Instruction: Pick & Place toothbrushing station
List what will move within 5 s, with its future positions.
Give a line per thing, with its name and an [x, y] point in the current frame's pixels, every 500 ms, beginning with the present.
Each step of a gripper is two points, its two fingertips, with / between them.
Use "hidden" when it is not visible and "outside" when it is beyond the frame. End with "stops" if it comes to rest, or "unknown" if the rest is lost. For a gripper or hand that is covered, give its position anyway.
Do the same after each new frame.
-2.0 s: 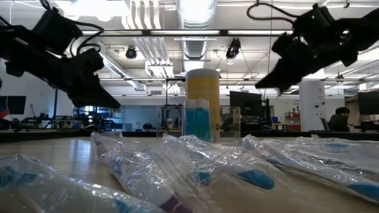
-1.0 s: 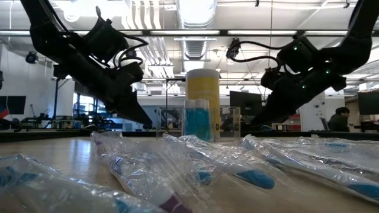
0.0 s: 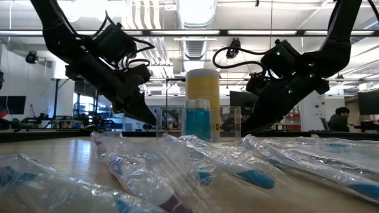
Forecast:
robot's left gripper: [158, 119]/[158, 119] [158, 119]/[158, 119] [157, 119]/[157, 119] [157, 119]/[158, 119] [158, 118]/[158, 118] [148, 115]/[148, 115] [127, 81]/[127, 80] [114, 70]/[113, 70] [112, 73]/[111, 72] stops
robot's right gripper: [237, 131]/[237, 131] [235, 131]/[235, 131] [232, 128]/[232, 129] [234, 130]/[234, 130] [238, 134]/[238, 134] [246, 129]/[246, 129] [247, 86]/[247, 86] [260, 70]/[260, 70] [334, 61]/[334, 63] [369, 87]/[378, 98] [374, 130]/outside

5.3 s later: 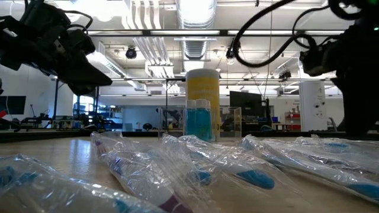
wrapped pink toothbrush: [366, 144] [366, 144] [352, 93] [337, 42] [326, 3] [325, 10] [324, 18] [269, 23] [235, 48] [224, 82] [224, 101]
robot's left gripper: [111, 77]/[110, 76] [110, 79]/[109, 78] [110, 78]/[110, 77] [110, 74]/[110, 73] [112, 52]/[111, 51] [112, 51]/[111, 49] [112, 51]/[111, 49] [112, 50]/[112, 49] [112, 54]/[111, 53] stops
robot's right gripper: [353, 139]/[360, 139] [362, 158]/[363, 156] [309, 94]/[309, 94] outside outside outside outside outside [225, 21]/[225, 22] [216, 60]/[217, 60] [215, 83]/[215, 83]

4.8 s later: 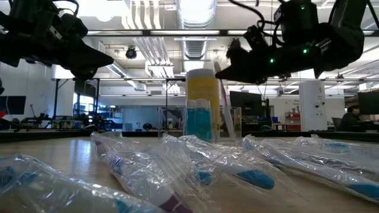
wrapped pink toothbrush: [224, 99] [224, 104] [216, 108] stops
robot's right gripper: [216, 77]/[216, 77] [213, 82]/[215, 82] [213, 73]/[218, 74] [231, 39]/[234, 43] [282, 2]/[281, 7] [299, 24]/[297, 27] [298, 26]/[298, 27] [290, 34]/[289, 34] [307, 82]/[307, 82] [333, 124]/[331, 125] [320, 143]/[321, 145]

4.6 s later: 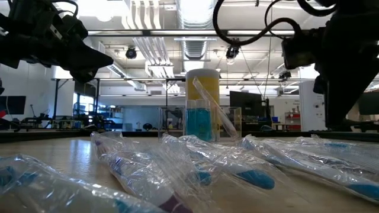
wrapped blue toothbrush: [335, 142] [335, 142] [329, 125] [311, 84] [293, 43] [291, 11] [312, 28] [319, 39] [316, 32] [304, 11] hidden
robot's right gripper: [331, 125]/[329, 128] [320, 151]/[322, 151] [331, 152]/[330, 151] [310, 130]/[310, 130] [277, 15]/[277, 15] outside outside [318, 9]/[318, 9] [317, 5]/[317, 5] outside outside

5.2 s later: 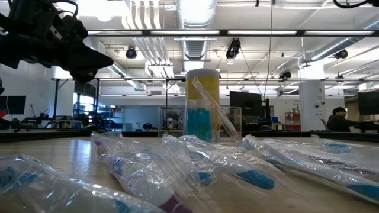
wrapped blue toothbrush: hidden hidden [213, 47] [214, 68] [216, 89] [216, 100] [215, 103] stops
robot's right gripper: outside outside [210, 23]/[210, 23] [206, 47]/[206, 47] [208, 70]/[208, 70] [213, 83]/[213, 83] [211, 88]/[211, 88] [219, 73]/[219, 73] [247, 35]/[247, 35] [323, 54]/[323, 55] [363, 88]/[360, 103]

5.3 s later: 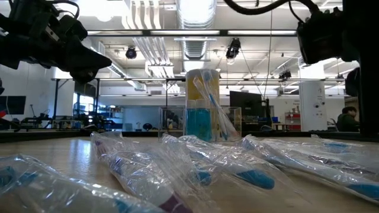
wrapped blue toothbrush: [367, 151] [367, 151] [348, 145] [304, 89] [246, 20] [203, 35] [178, 38] [175, 35] [175, 35] [175, 35] [162, 26]
robot's left gripper: [109, 58]/[109, 57] [109, 58]/[109, 57] [109, 58]/[108, 57] [110, 57]/[109, 56] [112, 45]/[111, 44] [118, 46]/[113, 39] [139, 37]/[130, 22] [167, 34]/[161, 19] [179, 29]/[173, 14] [177, 19]/[176, 17] [173, 14]/[172, 12]
robot's right gripper: [375, 121]/[372, 138] outside/[376, 178] [342, 159]/[340, 158] [305, 104]/[304, 104] outside [203, 17]/[203, 17] [178, 11]/[178, 11] [173, 8]/[173, 8] [173, 11]/[173, 11] [173, 11]/[173, 11] outside

